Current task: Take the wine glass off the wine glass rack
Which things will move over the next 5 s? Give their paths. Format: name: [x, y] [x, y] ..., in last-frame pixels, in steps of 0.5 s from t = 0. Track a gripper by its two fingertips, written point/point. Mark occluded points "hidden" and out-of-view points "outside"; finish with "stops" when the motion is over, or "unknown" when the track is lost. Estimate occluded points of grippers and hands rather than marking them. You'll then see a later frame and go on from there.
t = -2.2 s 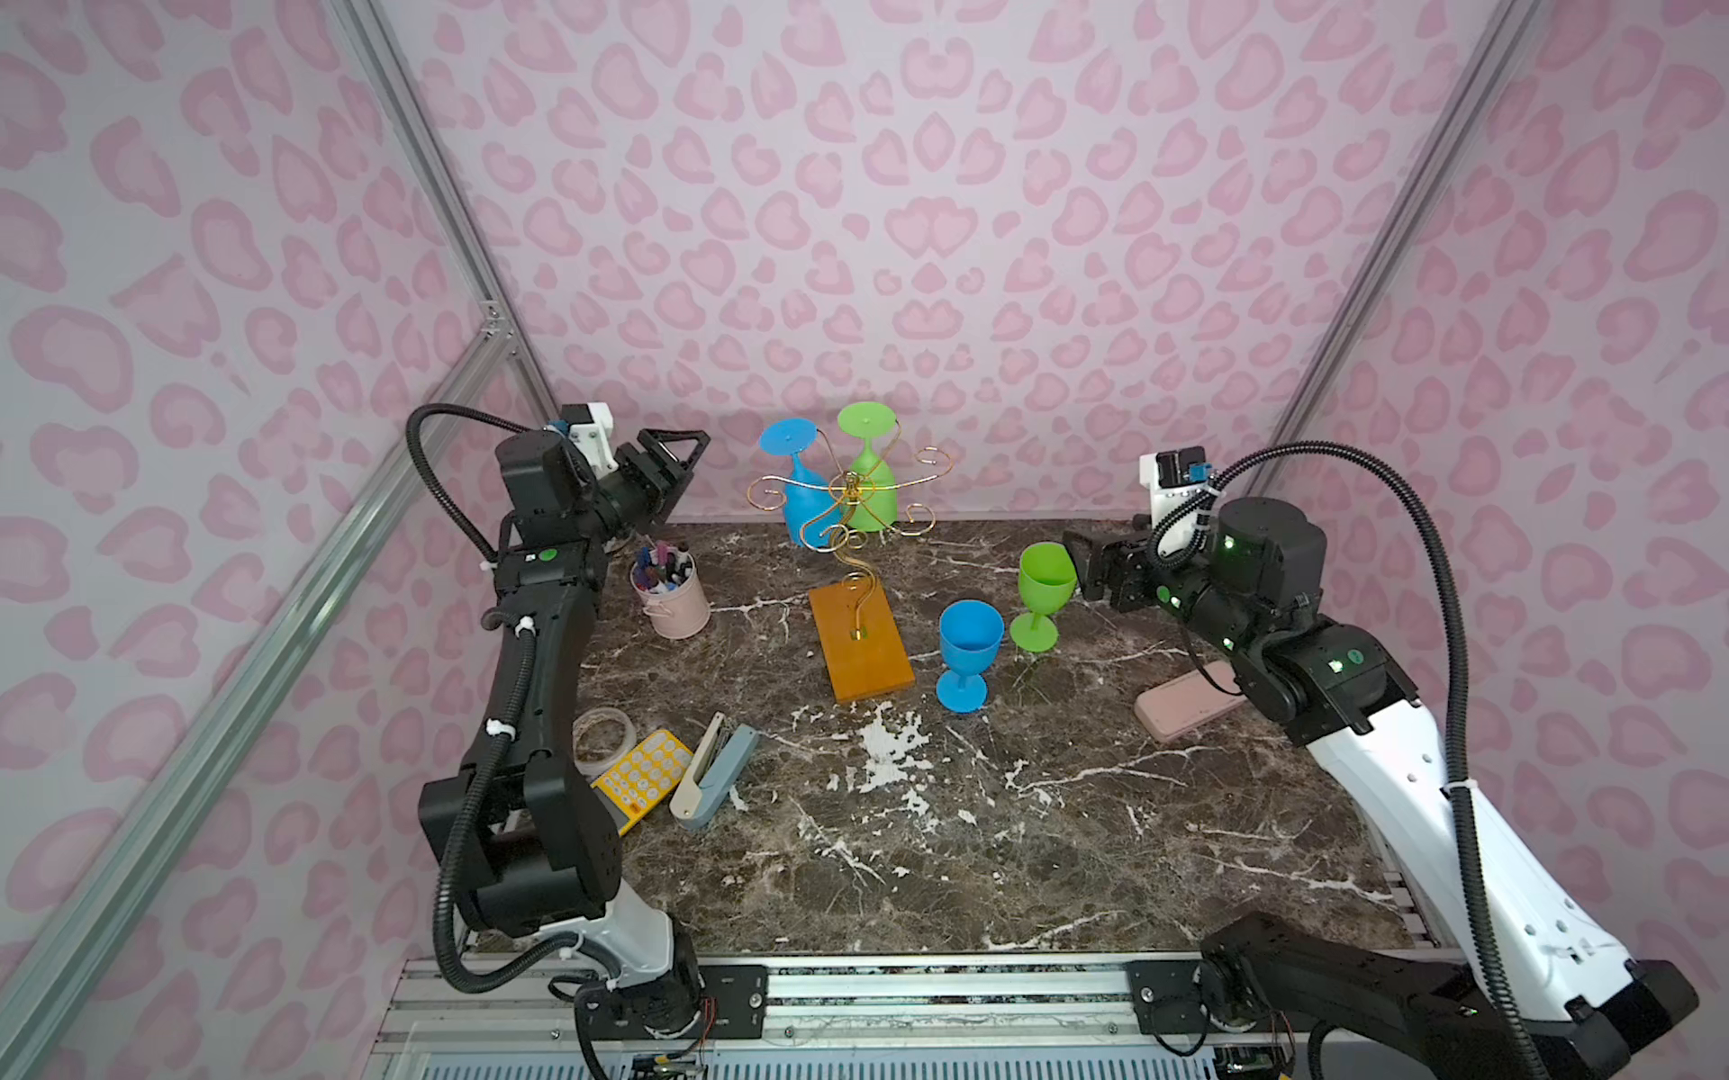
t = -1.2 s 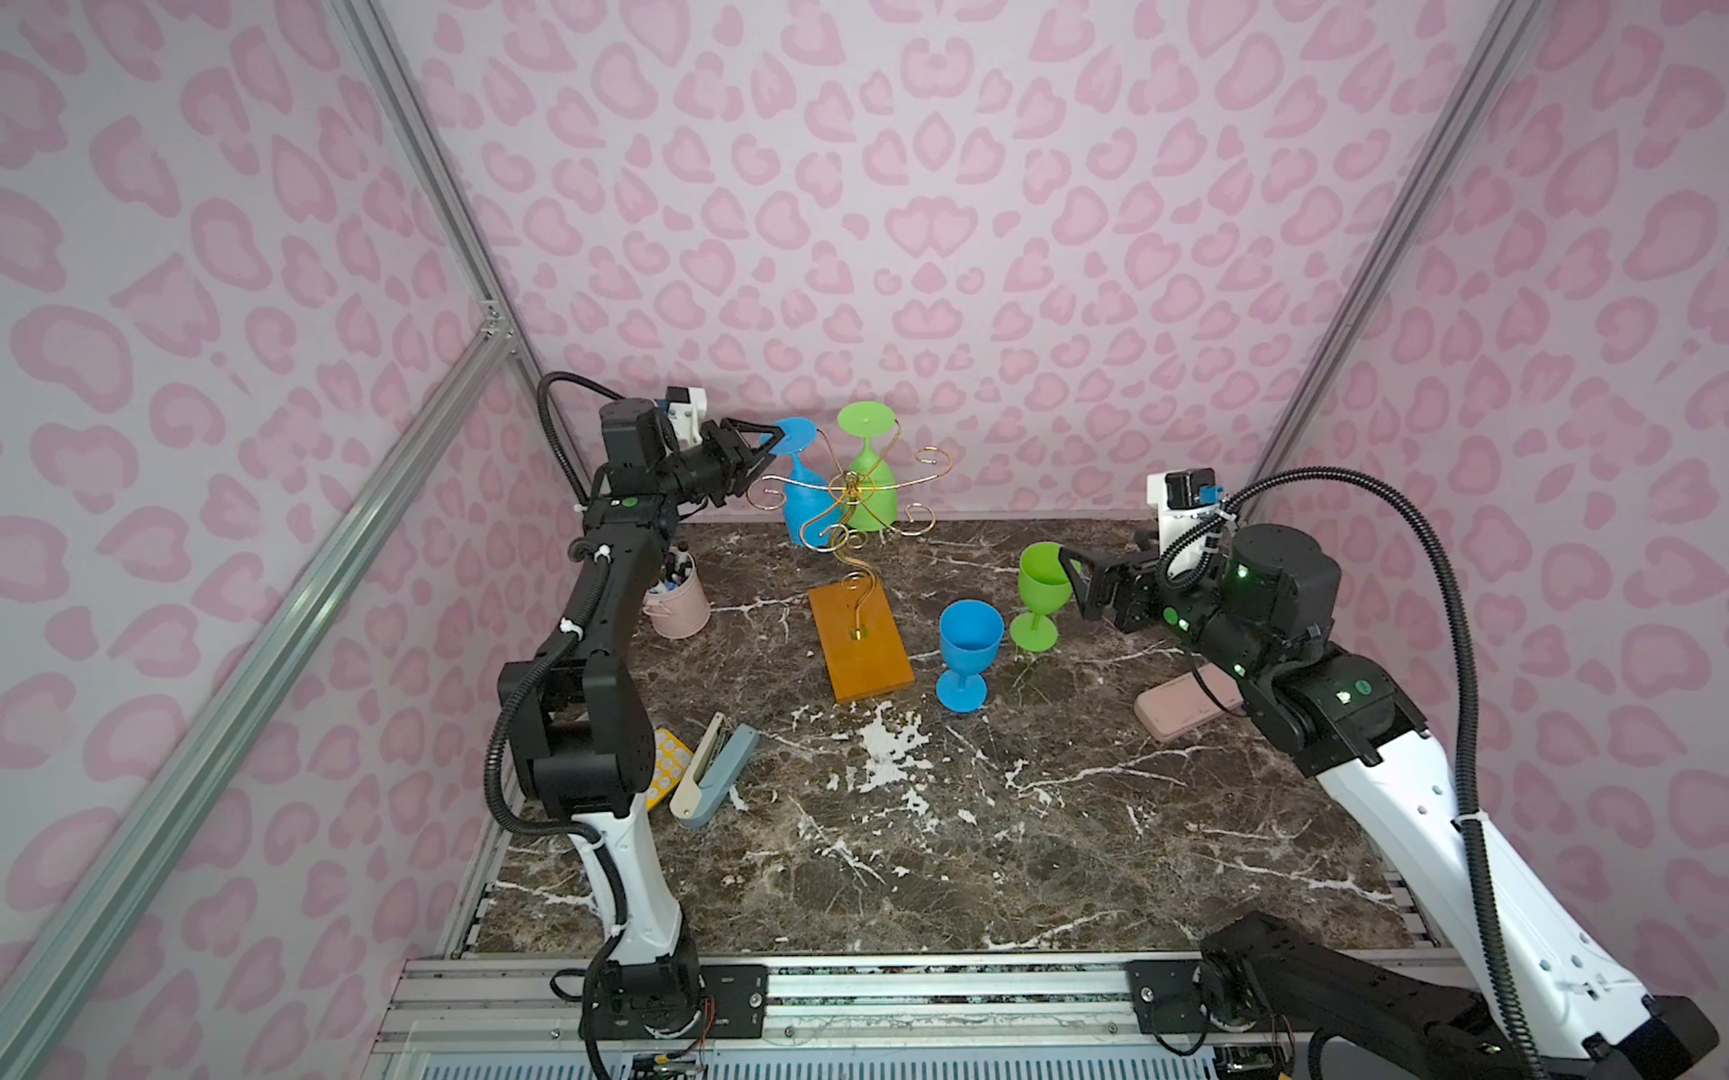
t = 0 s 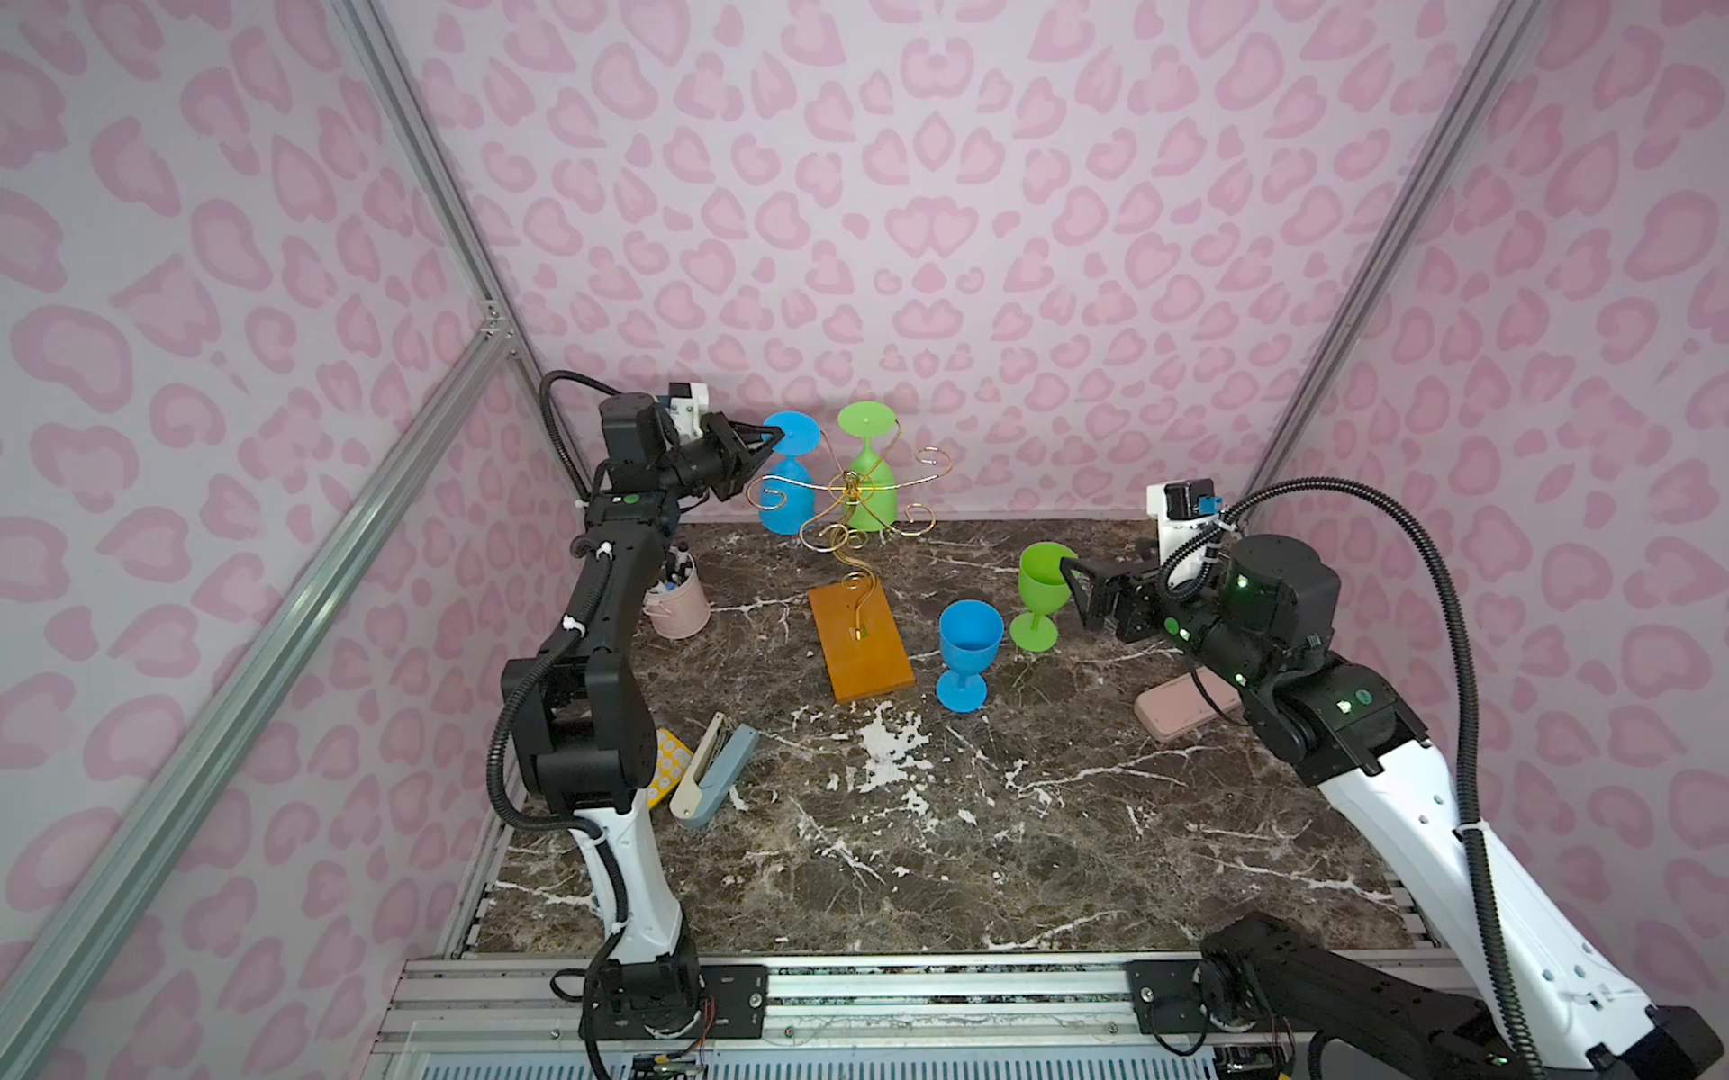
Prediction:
blue plastic wine glass: [789, 478] [795, 472] [800, 466] [806, 457] [811, 454] [819, 464] [802, 478] [789, 483] [746, 487] [713, 498] [691, 510]
left gripper: [783, 429]/[775, 445] [786, 425]/[776, 441] [788, 420]/[778, 436] [794, 413]/[783, 429] [800, 410]/[789, 424] [808, 421]/[797, 435] [789, 432]/[778, 445] [775, 440]/[765, 456] [731, 446]/[722, 462] [695, 460]/[687, 474] [671, 475]/[662, 490]

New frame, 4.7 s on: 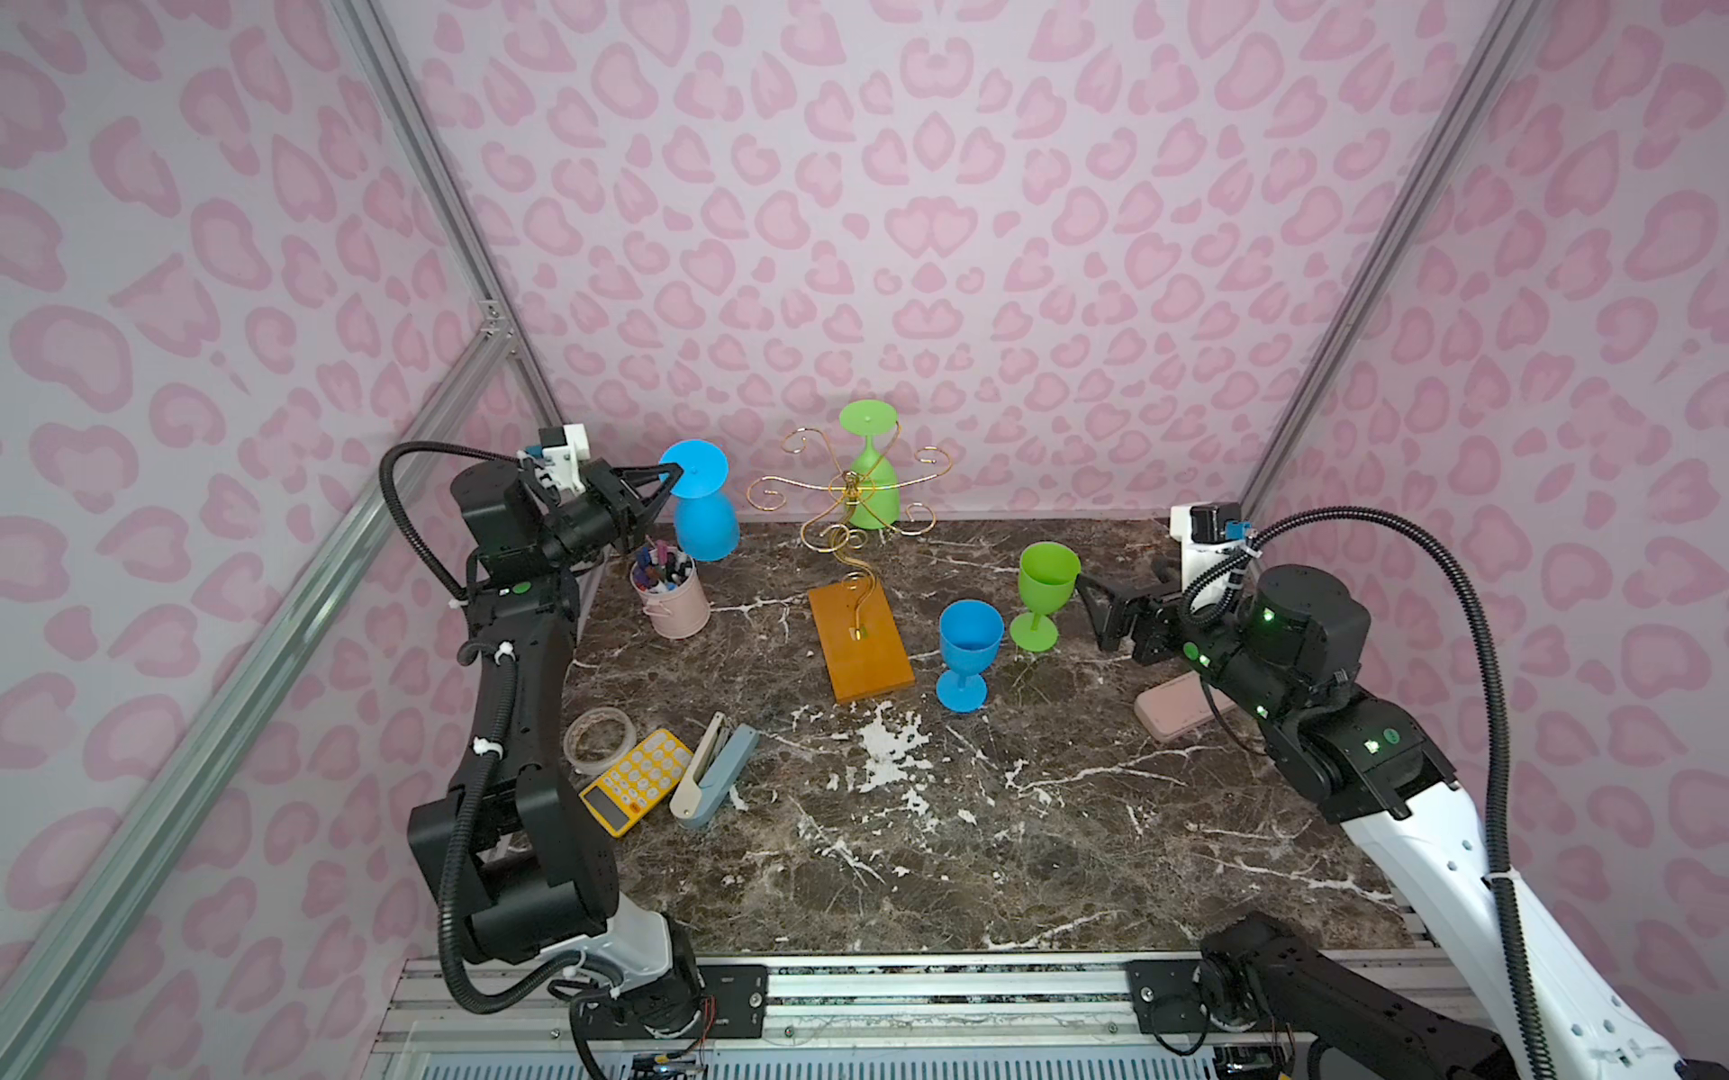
blue plastic wine glass: [702, 505] [683, 513] [702, 570] [741, 578] [782, 585] [836, 552] [868, 495] [884, 451] [905, 417] [936, 421] [954, 435]
left gripper: [683, 467]/[675, 481] [662, 481]/[654, 497] [681, 543]/[673, 559] [714, 554]/[706, 571] [750, 563]/[742, 582] [797, 524]/[789, 543] [812, 464]/[805, 483] [807, 425]/[804, 444] [820, 400]/[819, 419] [852, 401]/[849, 420] [867, 410]/[864, 429]
right gripper: [1075, 575]/[1102, 648] [1059, 575]/[1089, 645] [1059, 575]/[1089, 645] [1052, 576]/[1083, 645] [1045, 578]/[1078, 645] [1041, 579]/[1075, 647] [1045, 579]/[1084, 649] [1066, 533]/[1081, 592] [1072, 464]/[1048, 505] [1054, 435]/[1033, 486] [1043, 416]/[1029, 478]

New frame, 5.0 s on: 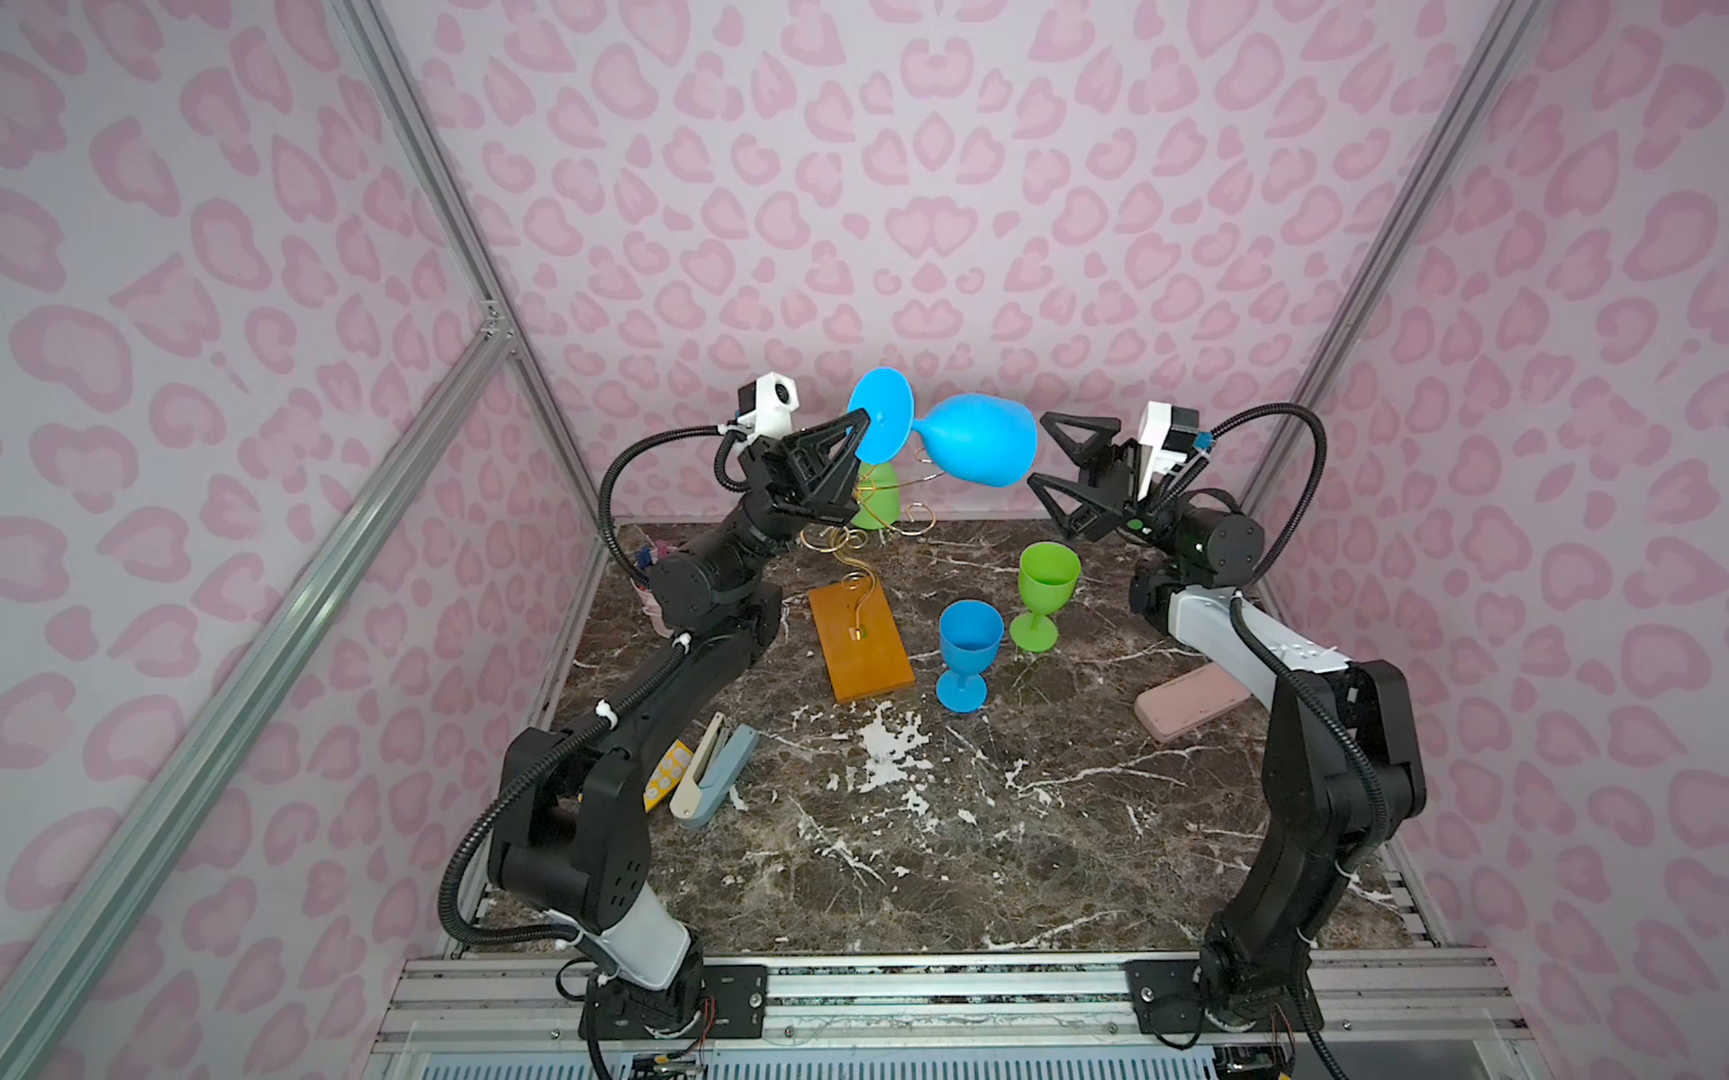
blue plastic wine glass: [954, 435] [962, 448] [969, 456] [978, 464] [982, 467] [991, 481] [978, 463] [969, 450] [979, 460] [989, 470] [997, 482]
right gripper: [1043, 416]/[1029, 478] [1029, 410]/[1027, 489] [1008, 416]/[1021, 508] [1009, 418]/[1030, 522] [1018, 430]/[1036, 526] [1027, 445]/[1046, 535] [1054, 443]/[1058, 511] [1073, 440]/[1066, 495] [1059, 441]/[1061, 512] [1045, 442]/[1055, 529] [1036, 449]/[1052, 545]

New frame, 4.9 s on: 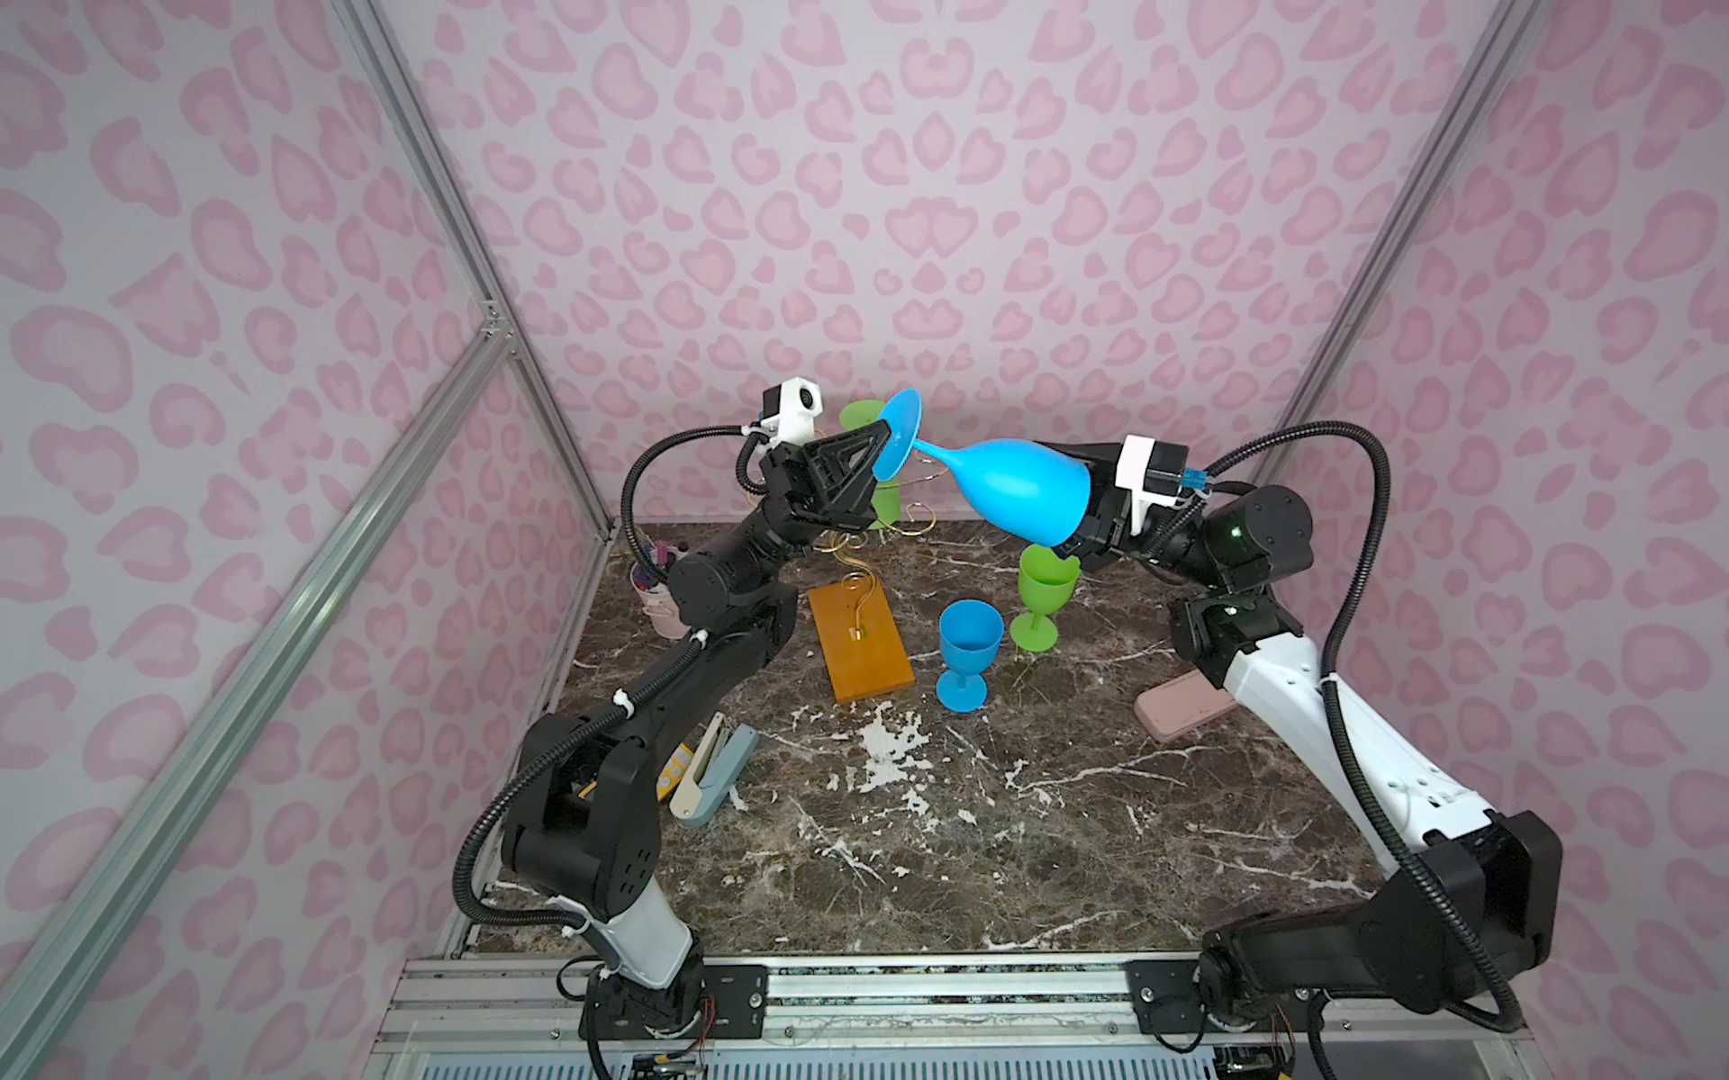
blue plastic wine glass: [997, 478] [1000, 497] [989, 499] [959, 513] [1036, 389] [1107, 276] [1107, 336] [1110, 421] [1117, 495] [1135, 551] [1127, 590]
left gripper: [889, 424]/[883, 443] [894, 429]/[889, 448] [883, 427]/[878, 445] [856, 416]/[881, 435] [852, 417]/[849, 468] [844, 418]/[814, 500] [790, 417]/[758, 501] [742, 416]/[730, 471] [704, 425]/[721, 438] [694, 448]/[708, 459] [701, 460]/[715, 471]
right gripper: [1035, 443]/[1051, 543] [1040, 472]/[1056, 553] [1040, 481]/[1051, 559] [1010, 483]/[1027, 570] [1101, 388]/[1099, 454] [1185, 301]/[1166, 345] [1167, 342]/[1150, 362] [1154, 411]/[1141, 430] [1149, 475]/[1138, 494] [1156, 521]/[1148, 540] [1145, 554]/[1136, 569]

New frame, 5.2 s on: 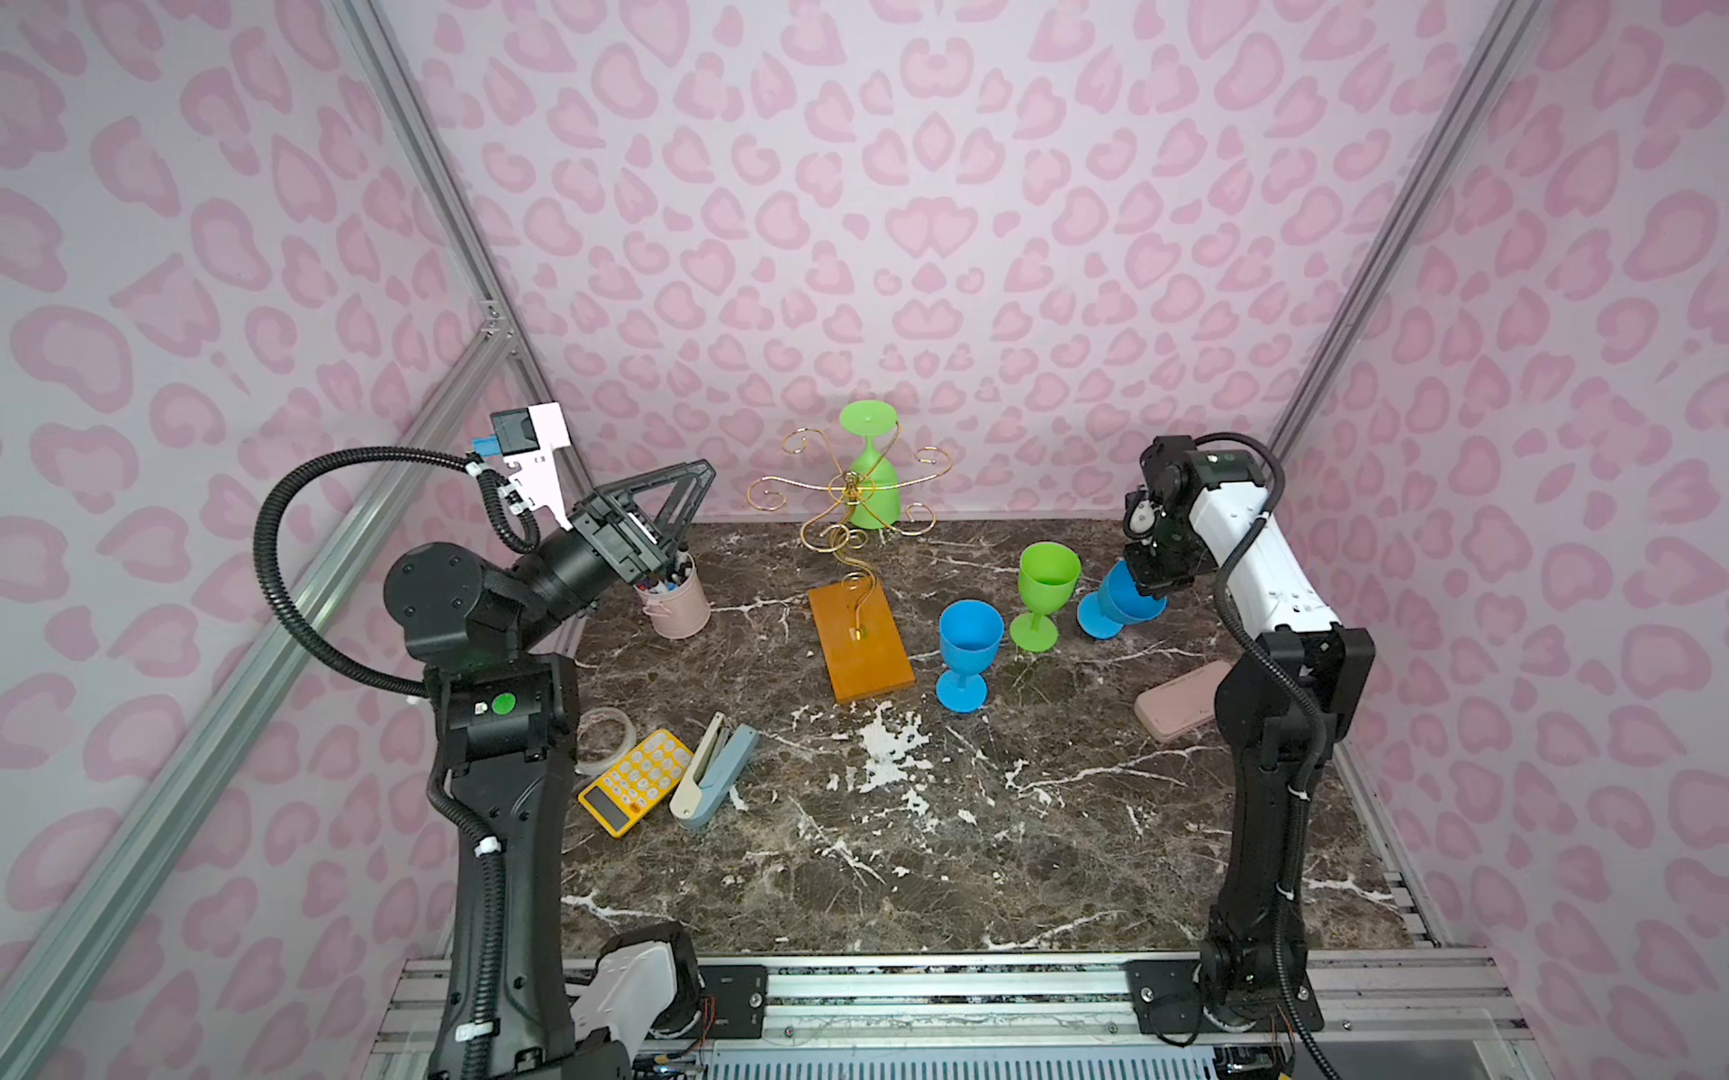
left gripper: [702, 462]/[716, 472] [704, 462]/[718, 472] [706, 462]/[720, 472] [708, 462]/[721, 472] [708, 454]/[716, 472] [708, 446]/[709, 472] [731, 427]/[726, 461] [790, 397]/[777, 437] [802, 422]/[774, 472] [788, 533]/[765, 592] [795, 623]/[770, 689]
right gripper: [1140, 562]/[1132, 575] [1144, 570]/[1136, 584] [1143, 574]/[1134, 586] [1140, 575]/[1130, 586] [1147, 542]/[1139, 558] [1154, 507]/[1149, 528] [1153, 484]/[1157, 520] [1129, 491]/[1152, 557] [1089, 510]/[1116, 579] [1048, 494]/[1079, 557] [1017, 472]/[1050, 530]

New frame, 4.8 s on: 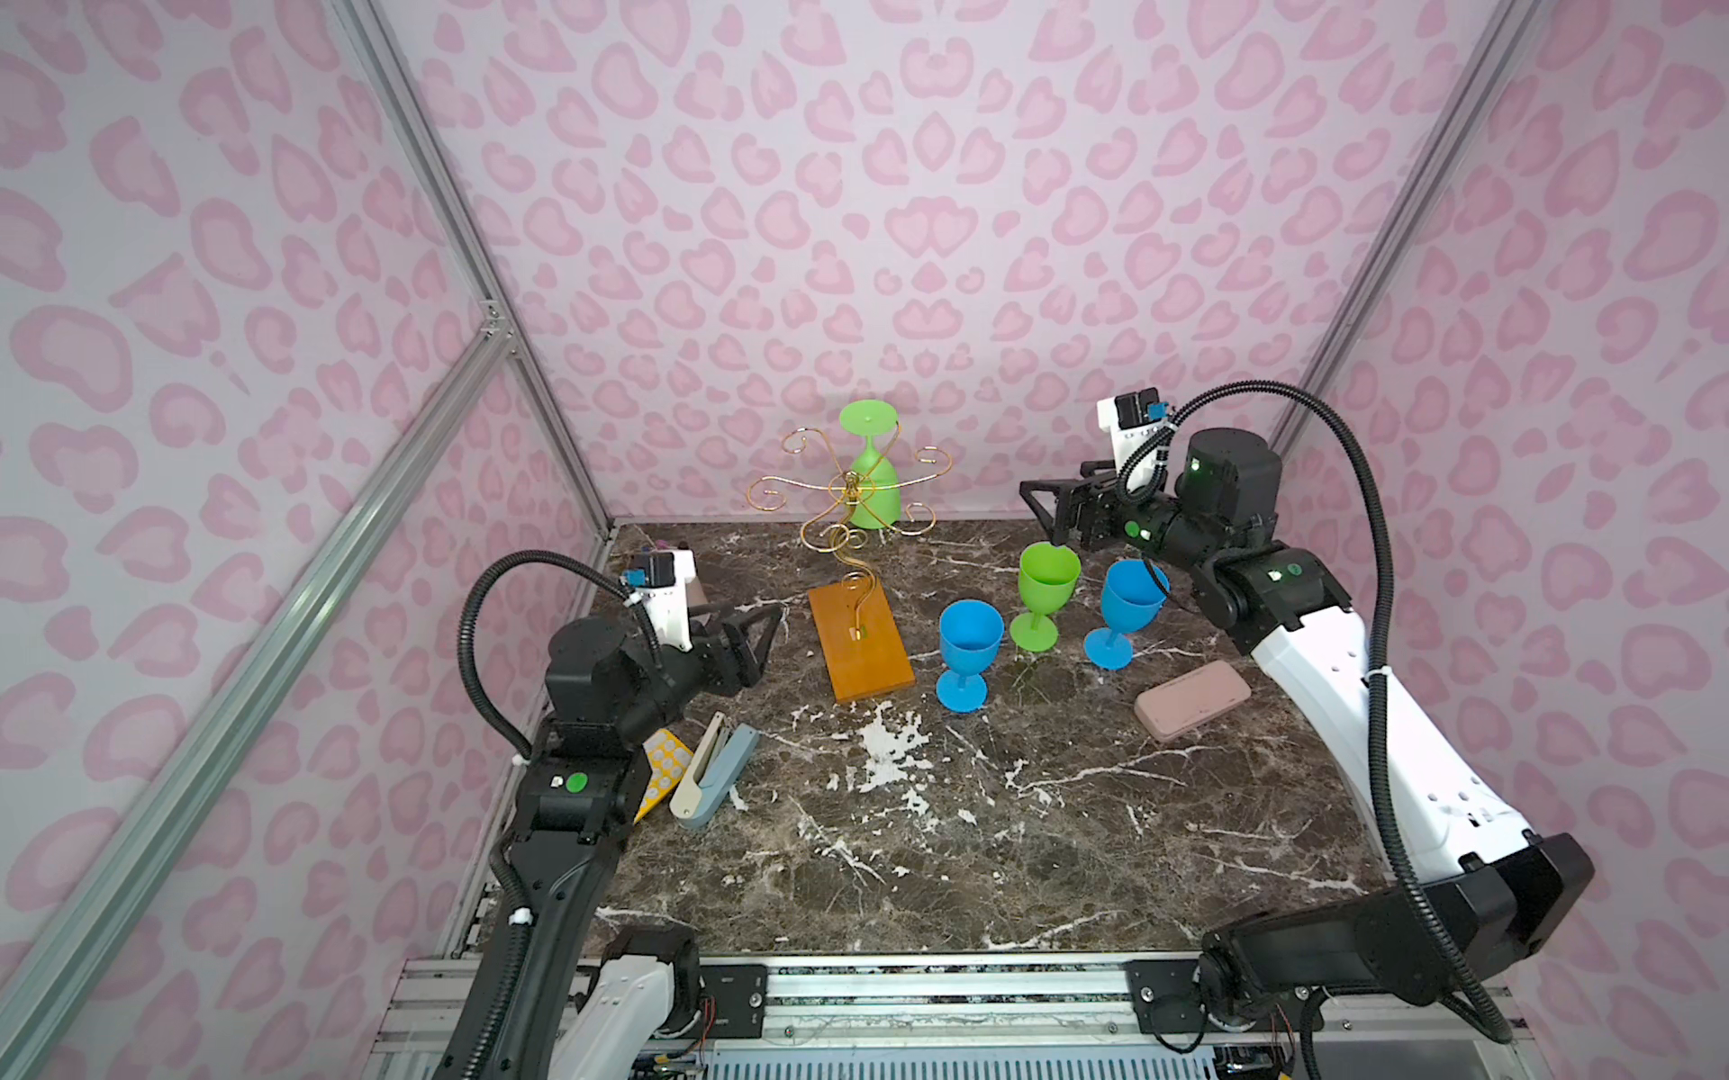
left gripper: [778, 607]/[759, 672] [823, 639]/[791, 705] [842, 613]/[812, 669] [852, 597]/[821, 651] [855, 571]/[832, 625] stops
right gripper: [1021, 483]/[1054, 543] [1008, 451]/[1043, 507] [1000, 429]/[1035, 477] [995, 417]/[1030, 464] [958, 422]/[995, 464] [940, 434]/[980, 468] [927, 445]/[951, 472] [930, 447]/[949, 470] [937, 450]/[954, 473] stops

